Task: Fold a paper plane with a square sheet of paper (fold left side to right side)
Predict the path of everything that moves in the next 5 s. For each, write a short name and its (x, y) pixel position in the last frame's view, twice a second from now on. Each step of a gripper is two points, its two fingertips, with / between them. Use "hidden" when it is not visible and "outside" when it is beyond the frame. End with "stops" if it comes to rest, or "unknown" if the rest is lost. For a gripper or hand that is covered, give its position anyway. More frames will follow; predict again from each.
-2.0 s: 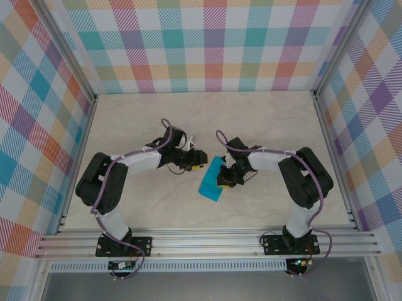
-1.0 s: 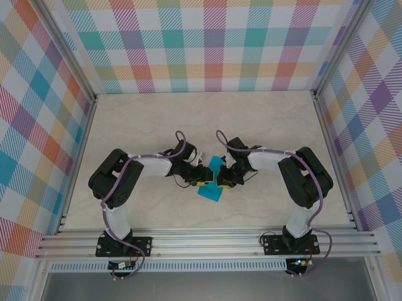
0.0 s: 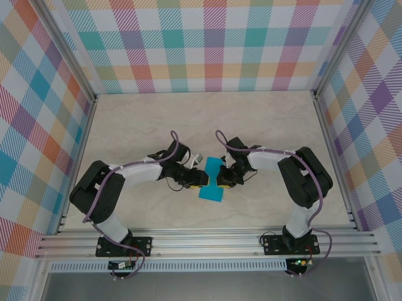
robot's left gripper: (203, 186)/(209, 185) (203, 193)/(209, 192) (199, 202)/(206, 202) (199, 189)/(207, 189) (204, 185)/(210, 183) (203, 185)/(209, 183) (203, 185)/(209, 183) (203, 185)/(210, 183) (203, 185)/(210, 183) (198, 174)/(208, 175) (202, 188)/(213, 196)
robot's right gripper: (219, 186)/(220, 187) (219, 186)/(220, 187) (219, 186)/(220, 186) (220, 180)/(227, 181) (224, 178)/(234, 180) (222, 176)/(232, 178) (220, 164)/(229, 167) (218, 161)/(226, 164) (217, 163)/(224, 165) (217, 168)/(223, 171) (216, 167)/(221, 170)

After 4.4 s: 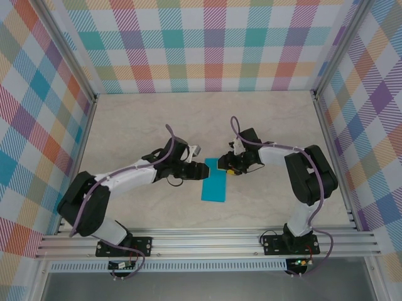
robot's left gripper: (200, 175)/(209, 175) (199, 185)/(210, 192) (214, 190)/(225, 200) (214, 189)/(224, 198) (216, 190)/(221, 195) (217, 191)/(221, 196) (219, 194)/(220, 195) (216, 193)/(218, 194) (211, 188)/(213, 189) (207, 185)/(208, 186) (205, 184)/(207, 185)
robot's right gripper: (217, 168)/(223, 171) (216, 167)/(221, 170) (216, 166)/(221, 170) (216, 167)/(221, 170) (217, 168)/(222, 171) (217, 169)/(222, 172) (217, 168)/(223, 171) (227, 159)/(236, 163) (231, 181)/(234, 184) (221, 194)/(224, 195) (221, 193)/(224, 194)

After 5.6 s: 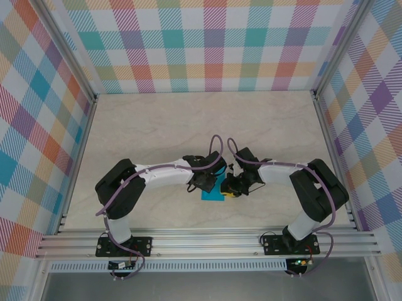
robot's right gripper: (221, 193)/(224, 194) (221, 193)/(224, 194) (221, 193)/(223, 194) (221, 193)/(223, 194) (221, 193)/(224, 195) (221, 193)/(224, 195) (221, 193)/(224, 195) (221, 193)/(224, 195) (220, 193)/(223, 194) (220, 190)/(224, 191) (220, 178)/(220, 178)

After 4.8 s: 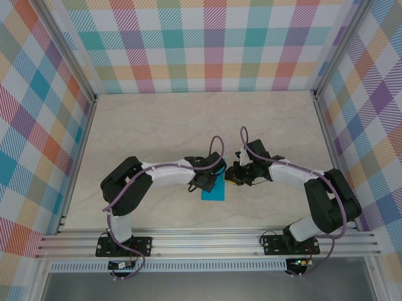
robot's left gripper: (204, 181)/(206, 182) (204, 181)/(206, 182) (204, 181)/(206, 182) (204, 181)/(206, 182) (202, 181)/(205, 183) (205, 173)/(212, 178) (210, 188)/(217, 191) (206, 189)/(212, 192) (206, 189)/(211, 192) (215, 193)/(220, 195) (211, 194)/(216, 195)

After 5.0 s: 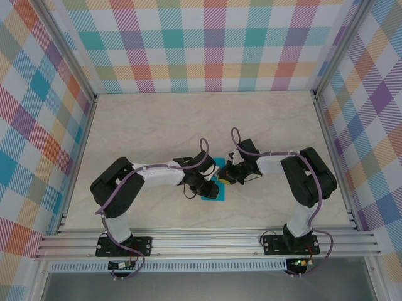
robot's left gripper: (210, 194)/(215, 196) (210, 194)/(214, 195) (208, 196)/(212, 197) (201, 200)/(205, 200) (205, 194)/(209, 194) (204, 197)/(208, 197) (204, 197)/(206, 197) stops
robot's right gripper: (218, 180)/(218, 181) (218, 180)/(218, 181) (218, 180)/(218, 181) (217, 180)/(218, 181) (217, 180)/(218, 181) (218, 180)/(218, 181) (219, 179)/(220, 180) (212, 185)/(212, 185) (206, 191)/(206, 191) (209, 191)/(209, 191) (210, 190)/(210, 190)

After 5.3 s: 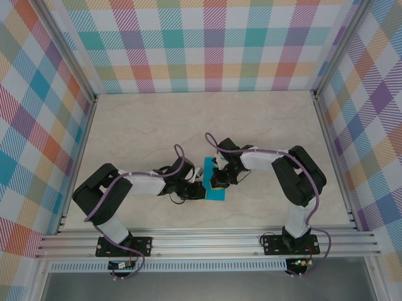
folded blue paper: (214, 179) (214, 179) (214, 179) (215, 178) (216, 178) (216, 177) (216, 177) (217, 175) (219, 162) (222, 149) (224, 137)
robot's left gripper: (204, 197)/(205, 197) (204, 197)/(205, 197) (204, 197)/(205, 197) (203, 196)/(204, 196) (193, 201)/(195, 201) (193, 181)/(201, 181) (205, 179)/(212, 178) (208, 175)/(209, 175) (208, 174)/(209, 174) (196, 167)/(206, 166) (188, 141)/(198, 143)
robot's right gripper: (213, 188)/(213, 188) (219, 184)/(219, 184) (223, 182)/(223, 182) (226, 180)/(226, 180) (226, 178)/(228, 179) (231, 170)/(241, 172) (227, 176)/(239, 180) (222, 174)/(233, 179) (216, 175)/(223, 179) (217, 176)/(217, 176) (228, 140)/(228, 140)

